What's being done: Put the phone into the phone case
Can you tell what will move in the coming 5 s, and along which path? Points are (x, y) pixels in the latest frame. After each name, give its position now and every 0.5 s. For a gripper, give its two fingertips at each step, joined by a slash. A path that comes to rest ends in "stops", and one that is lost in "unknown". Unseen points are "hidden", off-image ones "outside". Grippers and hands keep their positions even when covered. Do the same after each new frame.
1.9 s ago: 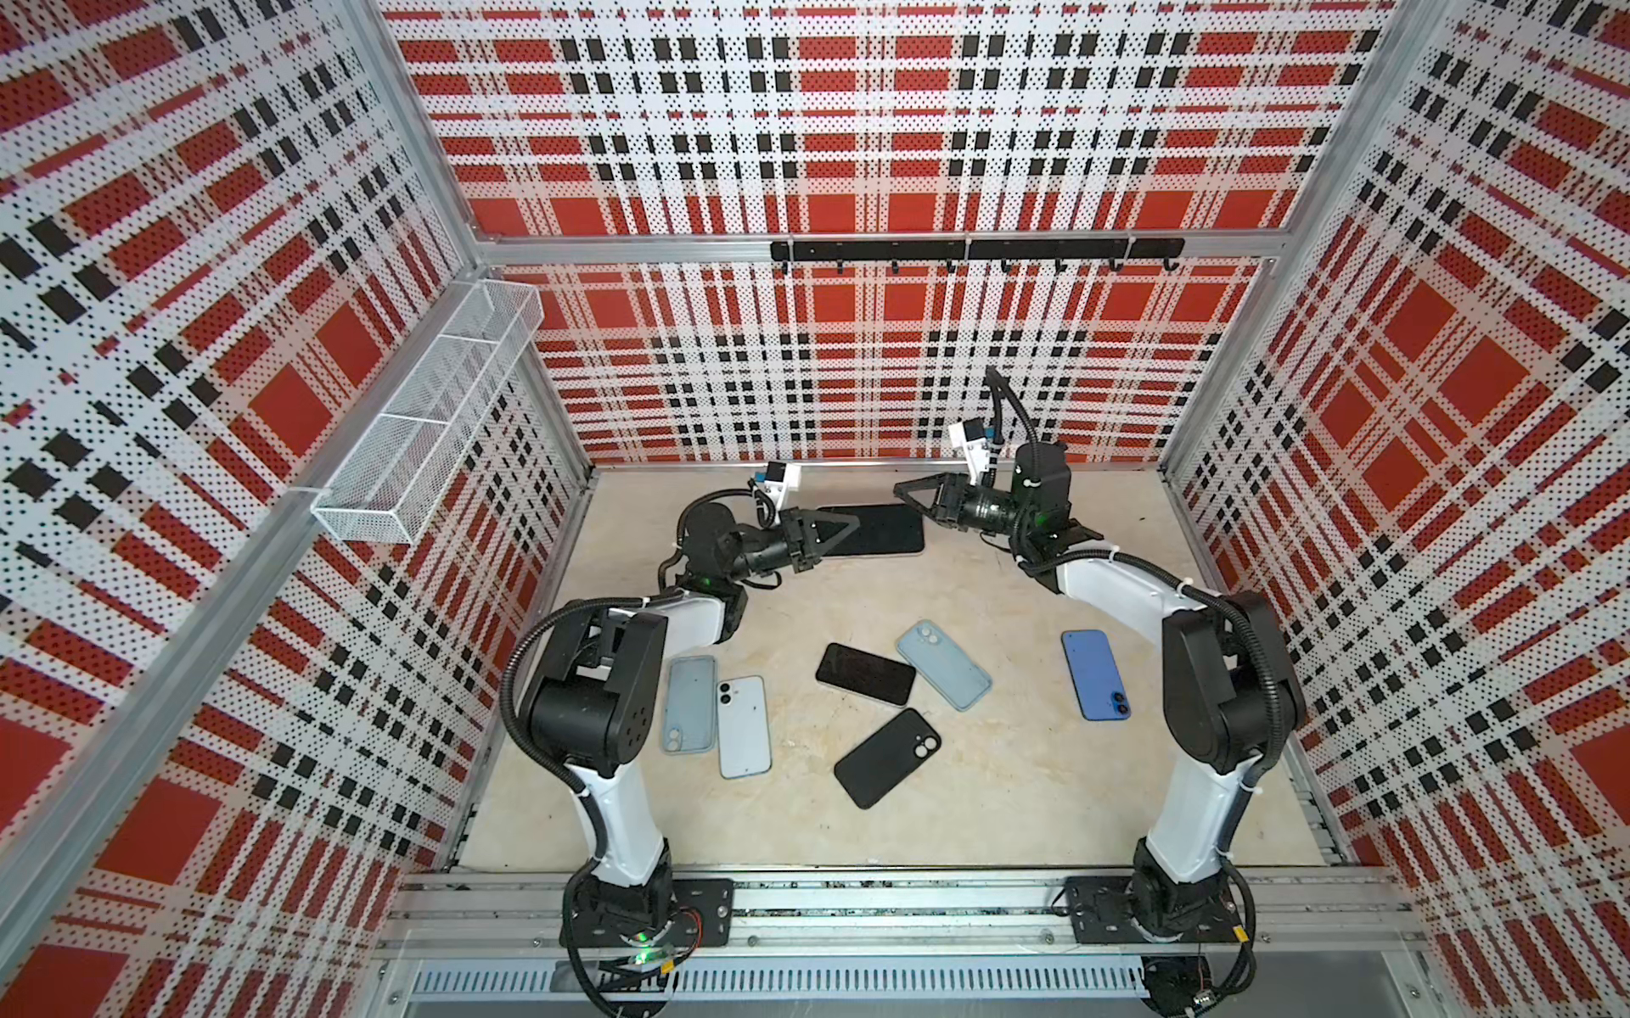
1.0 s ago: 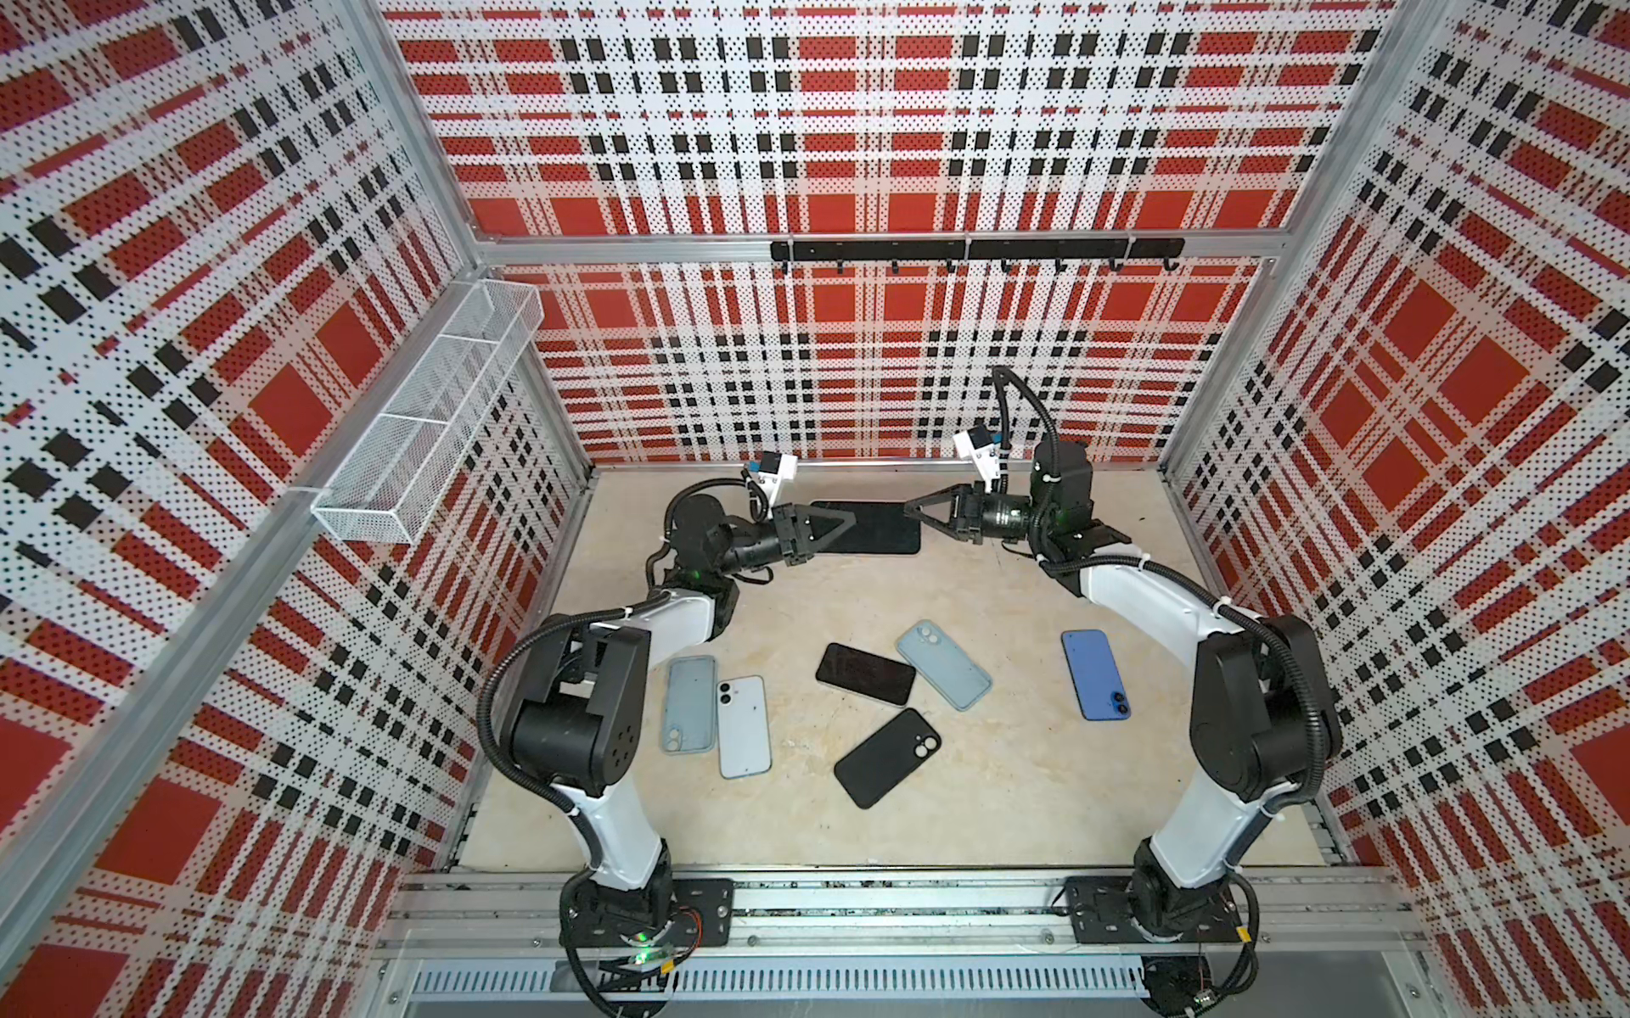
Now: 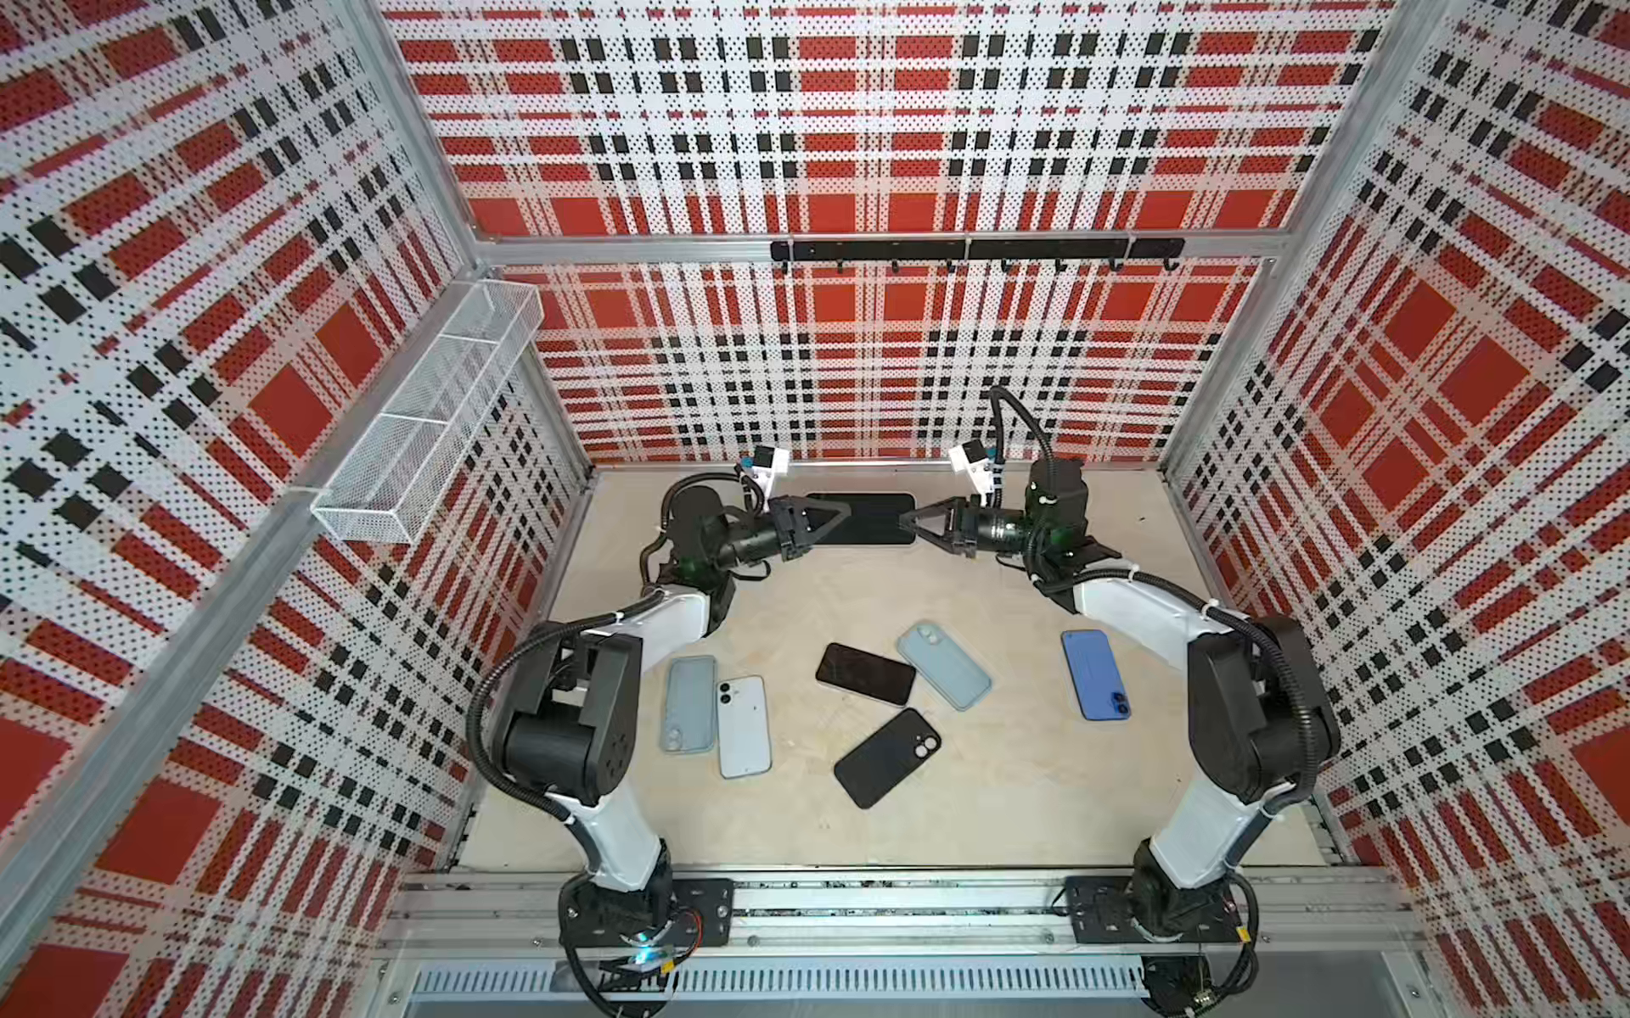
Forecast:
black phone in pink-edged case: (861, 519) (859, 519) (854, 524) (814, 555) (809, 569) (808, 577) stops
robot's left gripper: (850, 513)/(850, 511) (842, 515)/(848, 502) (741, 504)/(793, 501) (665, 552)/(722, 534) (705, 553)/(760, 546) (712, 556)/(768, 553) (712, 561)/(770, 556) (795, 631)/(850, 635) (795, 663)/(848, 655) (807, 668)/(858, 657) (816, 668)/(862, 658)
robot's right gripper: (899, 522)/(900, 523) (895, 519)/(895, 520) (893, 514)/(895, 516) (842, 553)/(845, 555) (832, 566)/(835, 568) (840, 578)/(853, 586) (880, 564)/(902, 570) (953, 646)/(981, 654) (909, 674)/(933, 684) (884, 684)/(906, 695) (880, 681)/(898, 689)

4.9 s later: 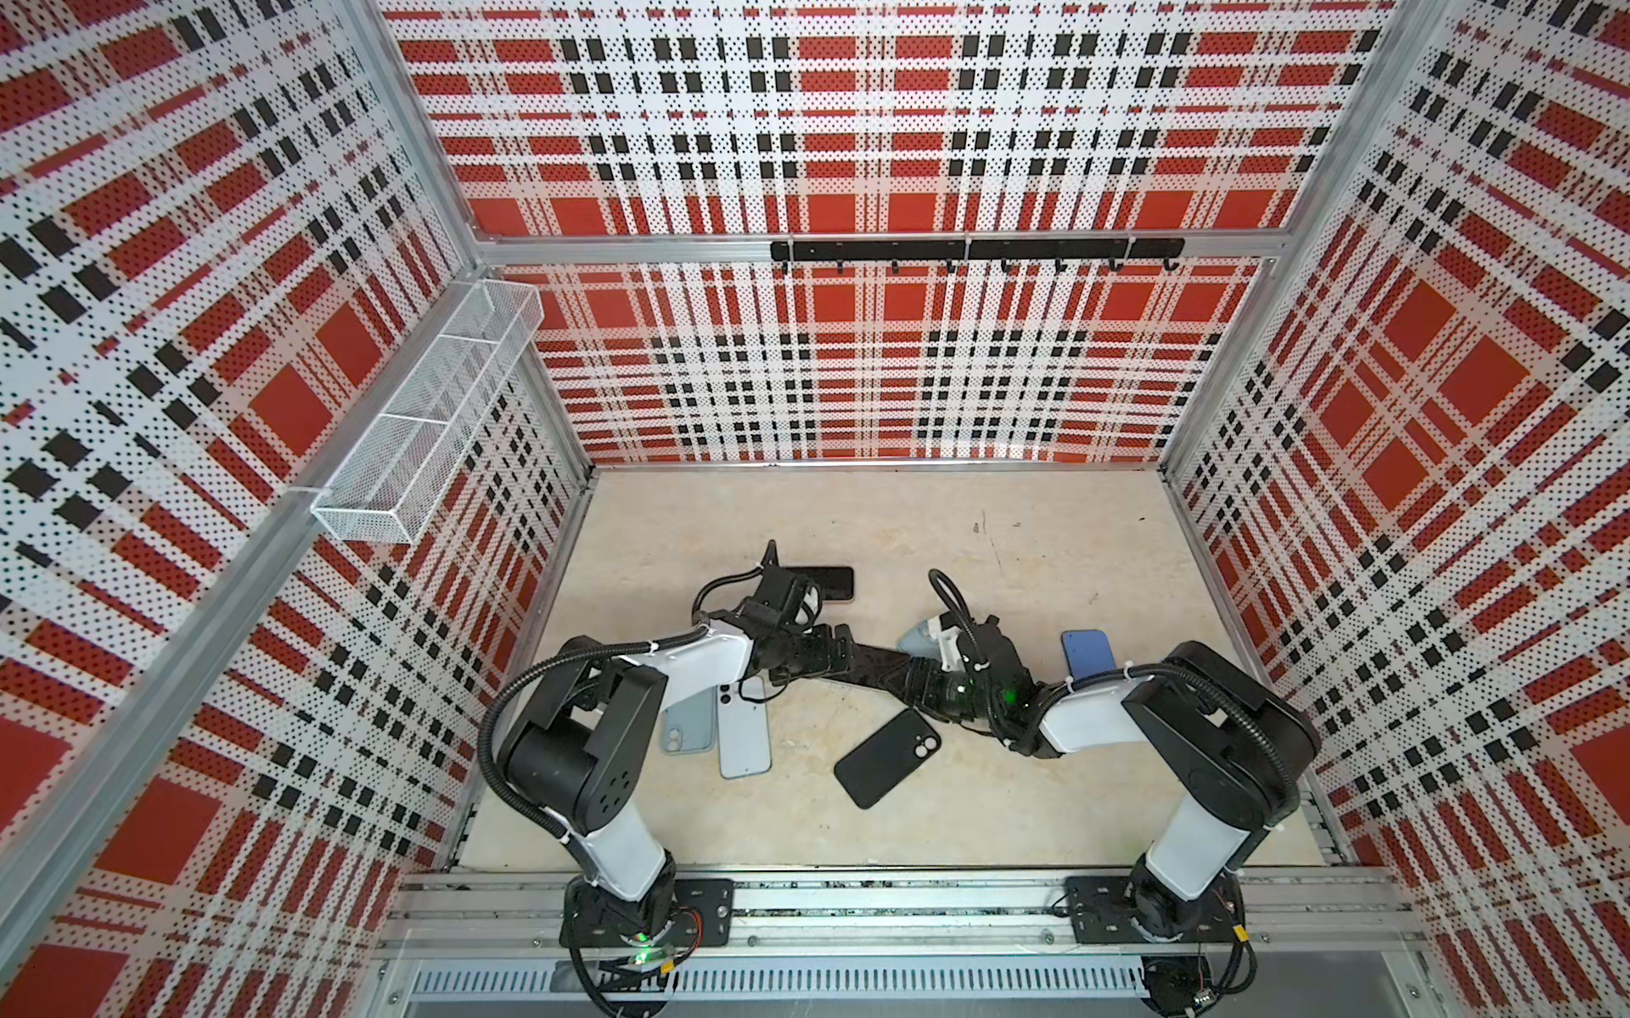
black-screen phone: (874, 667) (868, 657) (871, 651) (887, 634) (975, 610) (1051, 636) (1063, 653) (1061, 658) (1049, 654) stops
light blue phone case: (945, 664) (945, 664) (945, 664) (945, 665) (945, 666) (945, 664) (945, 664) (937, 656) (909, 646) stops
robot's left gripper: (816, 668)/(861, 658) (817, 668)/(863, 658) (818, 668)/(863, 658) (811, 633)/(863, 627) (789, 593)/(847, 603) (859, 618)/(903, 642) (894, 619)/(926, 637) (898, 629)/(908, 634) (855, 639)/(856, 640) (850, 596)/(851, 596) (884, 607)/(885, 607)
robot's right gripper: (880, 682)/(899, 691) (883, 674)/(895, 679) (882, 667)/(885, 669) (905, 651)/(909, 652) (998, 612)/(1003, 613) (1081, 658)/(1086, 660) (1084, 673)/(1089, 675) (1081, 673)/(1086, 674) (1063, 668)/(1068, 670) stops

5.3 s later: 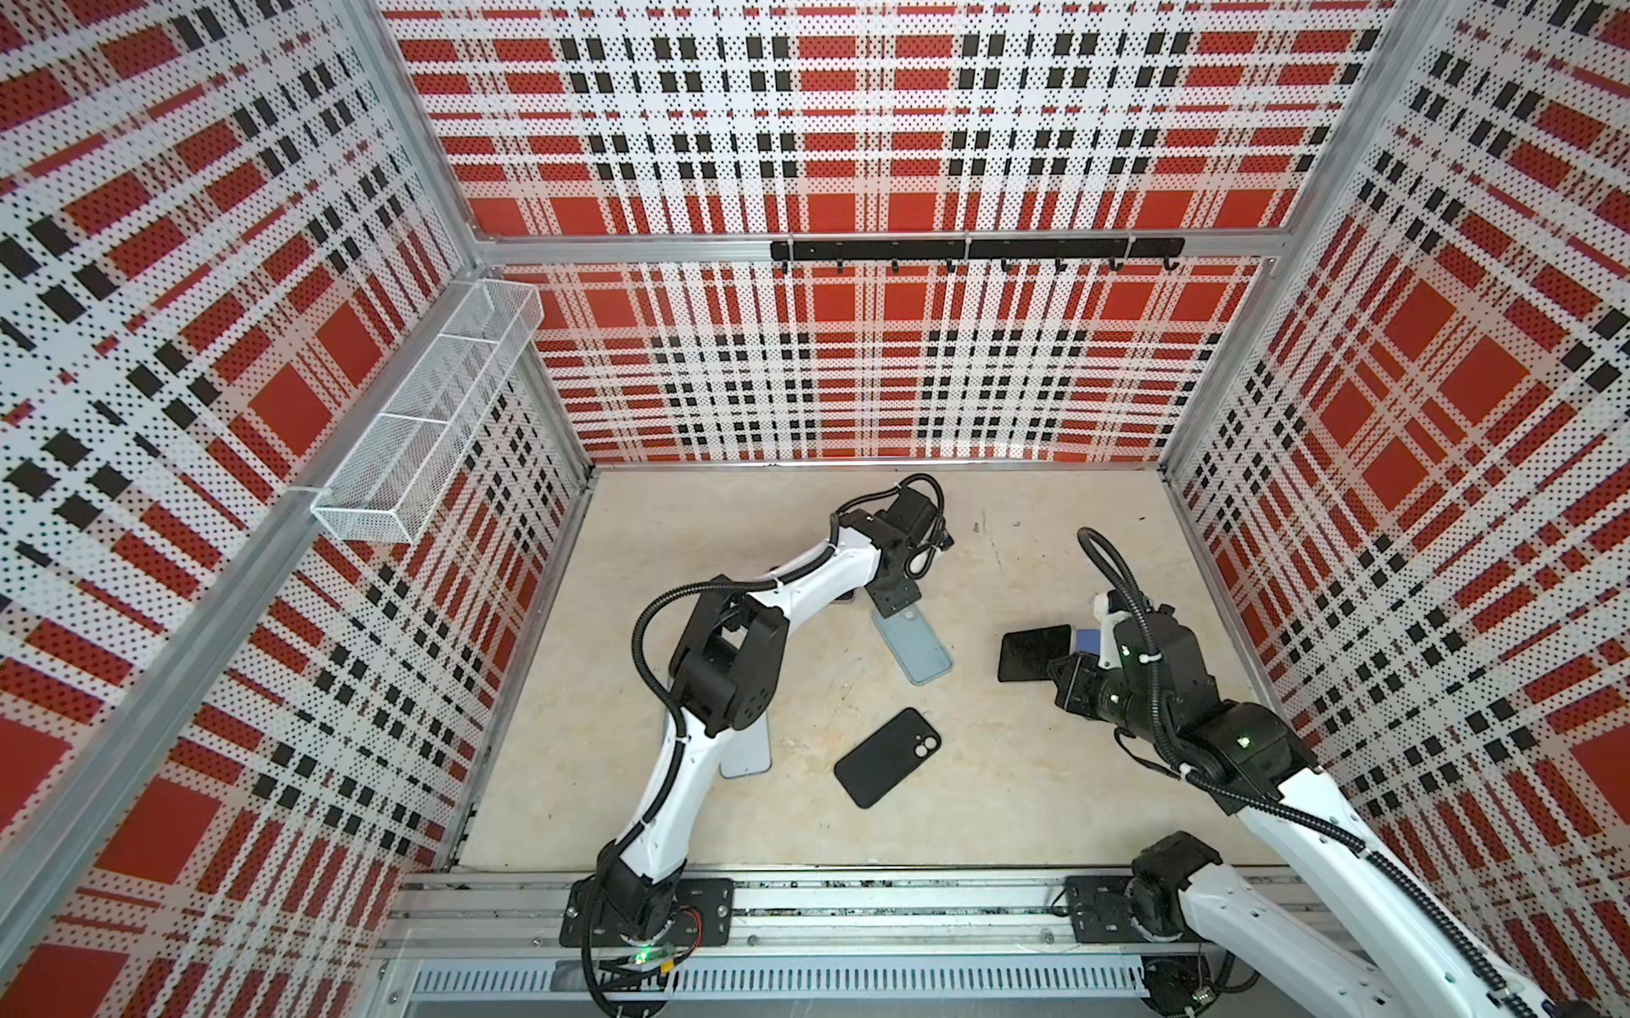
black-screen phone: (1034, 654) (1034, 648) (1034, 644) (1036, 642) (1037, 644) (1027, 637) (975, 624) (911, 626) (881, 629) stops
robot's left gripper: (875, 567)/(896, 602) (848, 633)/(893, 631) (890, 659)/(920, 645) (896, 649)/(897, 649) (875, 633)/(875, 633) (867, 609)/(877, 637) (816, 562)/(856, 593) (788, 692)/(840, 684) (815, 679)/(862, 661) (831, 662)/(874, 642) (830, 654)/(873, 633)
robot's right gripper: (1053, 666)/(1058, 667) (1051, 662)/(1056, 663) (1055, 658)/(1060, 659) (1056, 660)/(1060, 661) (1057, 653)/(1062, 654) (1054, 655)/(1059, 657) (1000, 625)/(1004, 626) (927, 626)/(931, 626) (904, 624)/(908, 625) (905, 633)/(908, 634) (905, 648)/(908, 649)

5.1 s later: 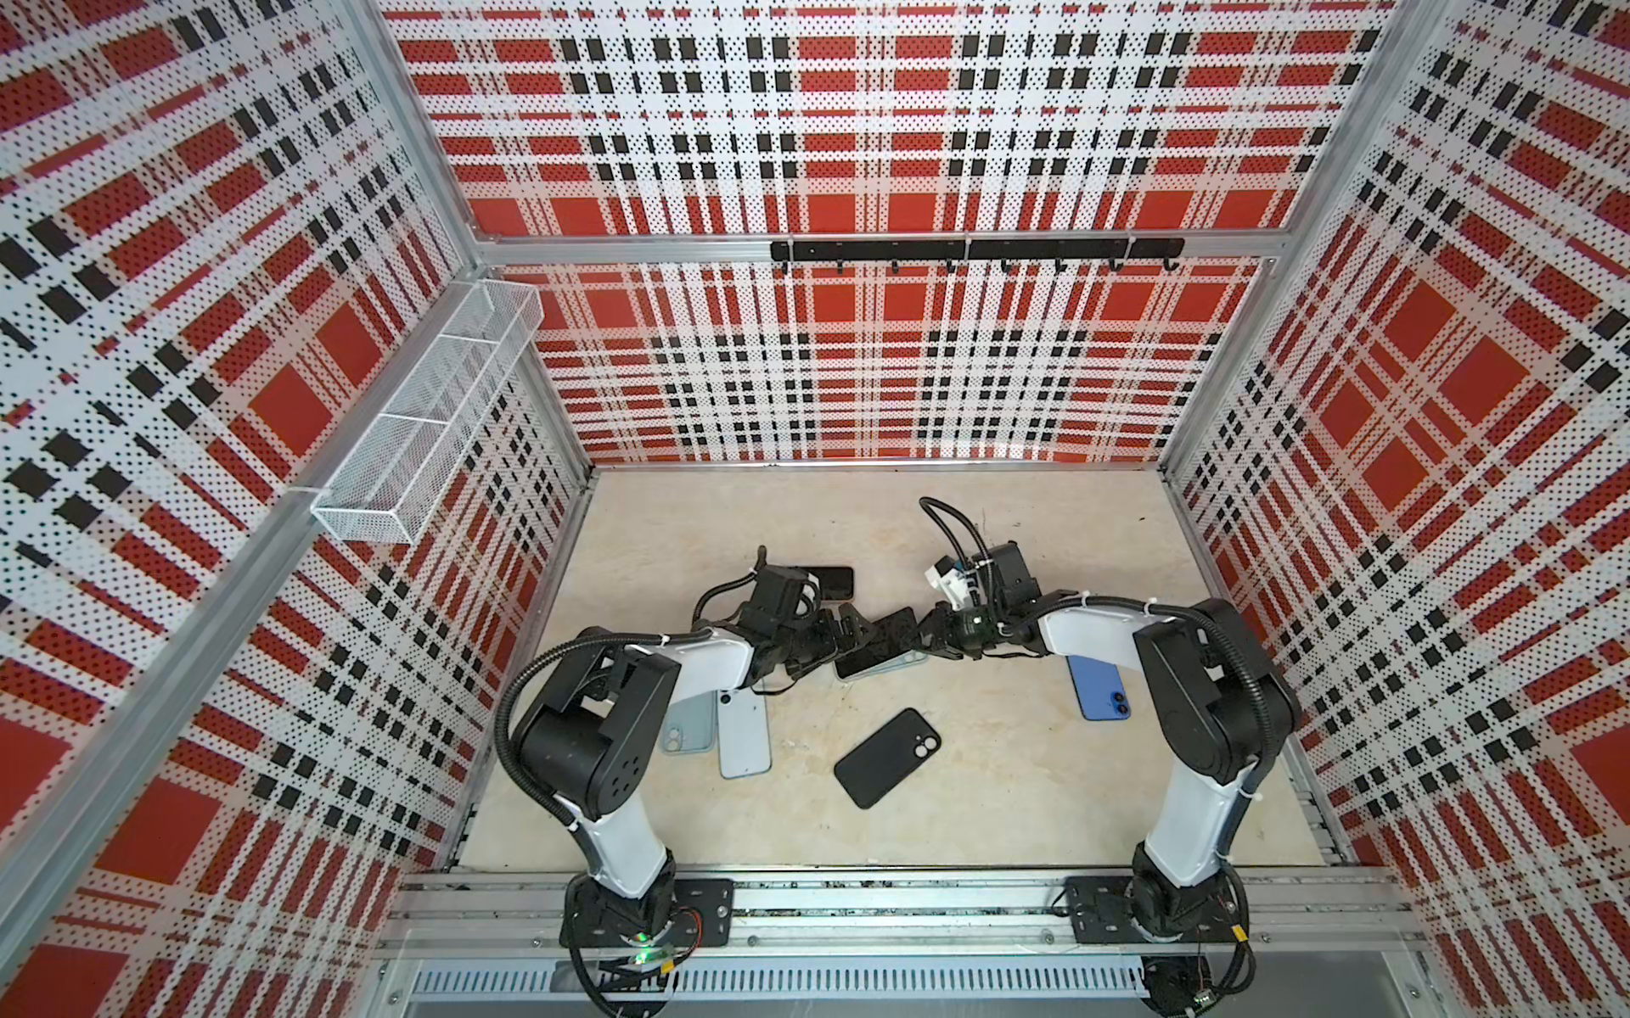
robot's left gripper: (830, 652)/(872, 632) (827, 648)/(870, 630) (820, 653)/(864, 636) (839, 665)/(871, 654) (851, 656)/(869, 652) (854, 648)/(859, 647) (822, 663)/(847, 659) (854, 669)/(877, 662) stops
robot's right gripper: (905, 648)/(908, 649) (909, 669)/(928, 672) (924, 657)/(957, 658) (933, 665)/(959, 665) (928, 663)/(953, 662) (925, 663)/(950, 663) (927, 673)/(958, 675) (923, 666)/(950, 673) (923, 656)/(942, 664) stops

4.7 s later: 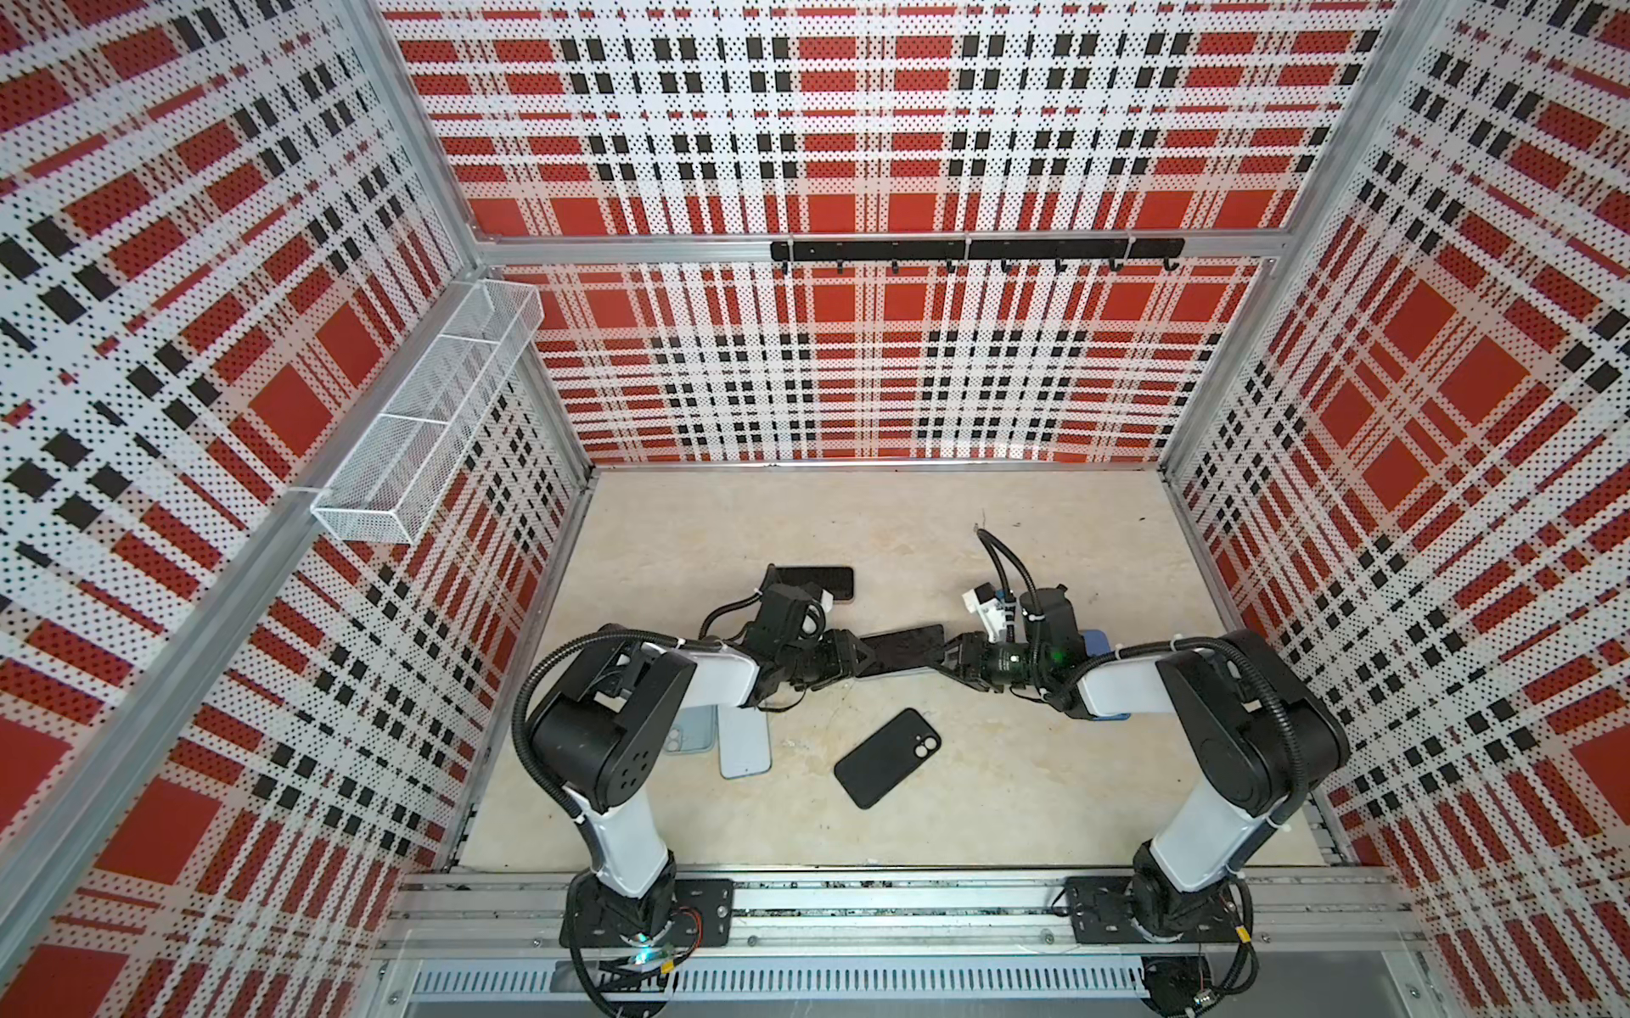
black-screen phone: (899, 649) (896, 649) (908, 630) (903, 590) (899, 580) (900, 579) (904, 585) stops
light blue phone case: (899, 652) (896, 652) (908, 630) (903, 590) (899, 580) (900, 579) (904, 585) stops
robot's left gripper: (854, 667)/(875, 659) (854, 667)/(875, 658) (835, 628)/(873, 613) (858, 591)/(878, 587) (867, 576)/(874, 575) (875, 571)/(877, 571) stops
robot's right gripper: (923, 660)/(932, 665) (930, 661)/(932, 662) (941, 633)/(944, 634) (941, 604)/(943, 605) (940, 597)/(941, 598) (938, 590)/(939, 593) (934, 559)/(934, 562) (934, 559)/(935, 559) (931, 561)/(932, 563) (941, 560)/(942, 560) (944, 561)/(947, 562)

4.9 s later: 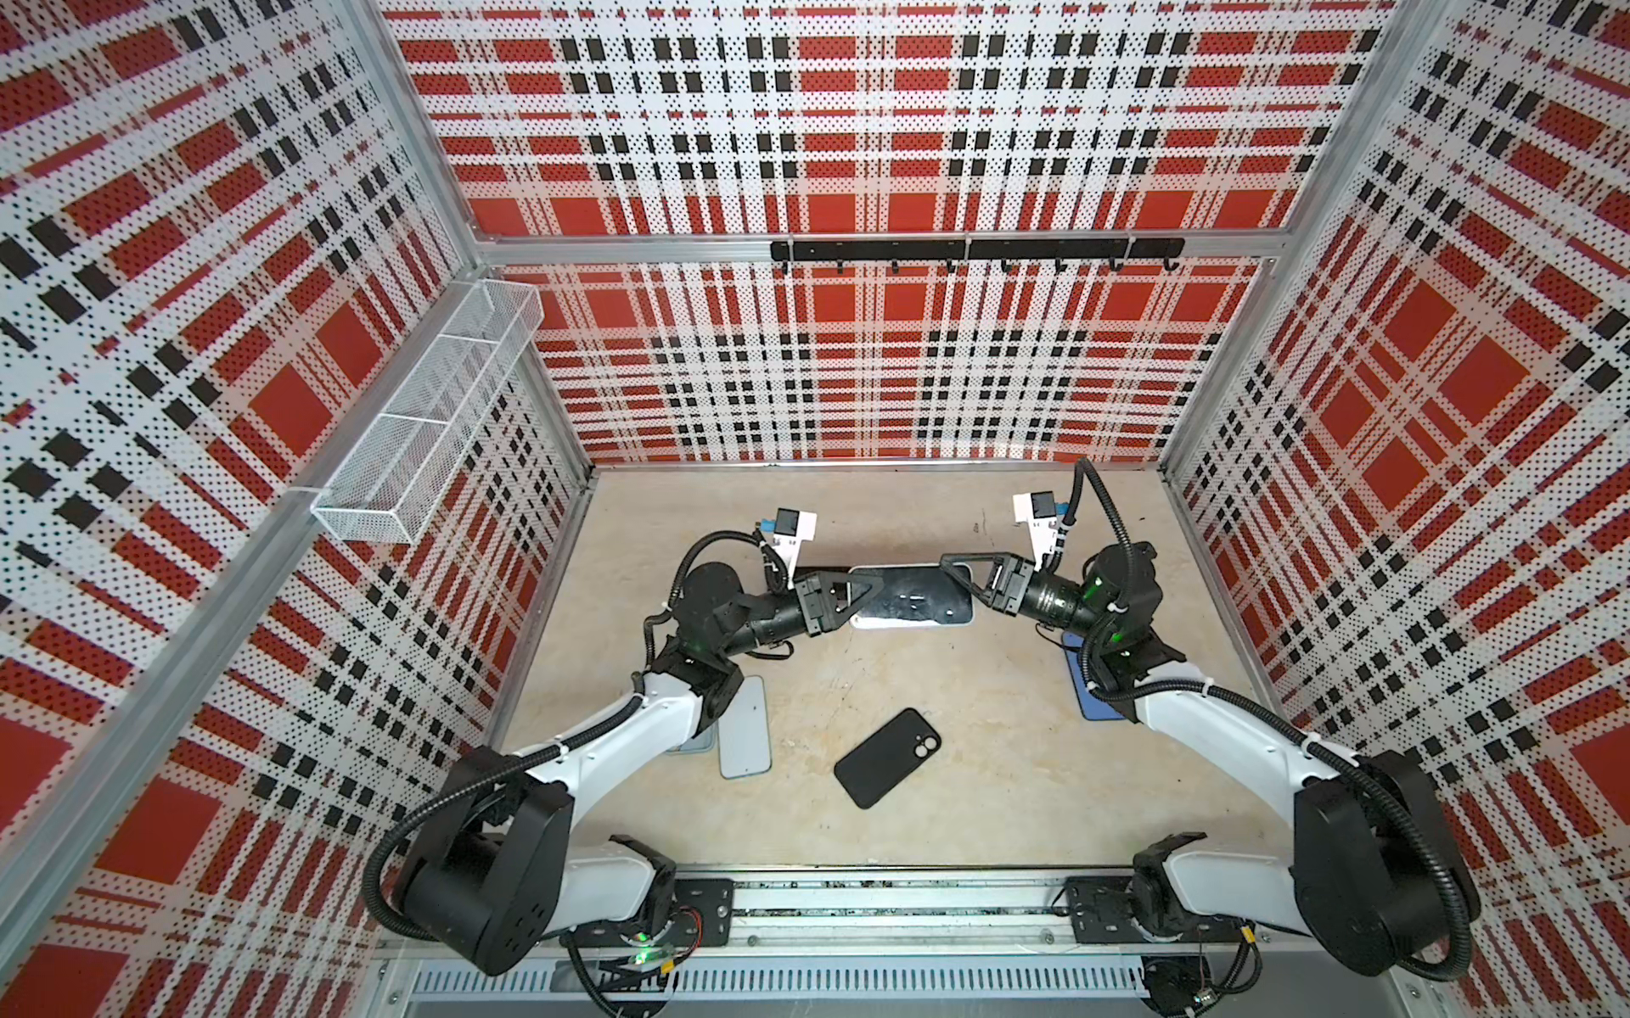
black-screen phone: (909, 596) (904, 593) (896, 588) (878, 600) (839, 620) (808, 622) stops
light blue phone case: (909, 596) (904, 593) (896, 588) (878, 600) (839, 620) (808, 622) stops
robot's left gripper: (879, 582)/(881, 582) (873, 580)/(874, 579) (867, 577)/(868, 577) (828, 580)/(840, 574) (716, 589)/(751, 572) (709, 616)/(749, 598) (710, 621)/(752, 605) (711, 621)/(754, 606) (710, 624)/(752, 608) (697, 647)/(752, 622) (722, 754)/(785, 730)
robot's right gripper: (944, 559)/(946, 560) (944, 577)/(947, 578) (941, 591)/(941, 591) (928, 594)/(929, 595) (871, 623)/(874, 625) (835, 616)/(838, 619) (839, 620)/(842, 623) (849, 624)/(858, 635) (841, 619)/(864, 630) (872, 587)/(901, 591) (927, 607)/(963, 604)

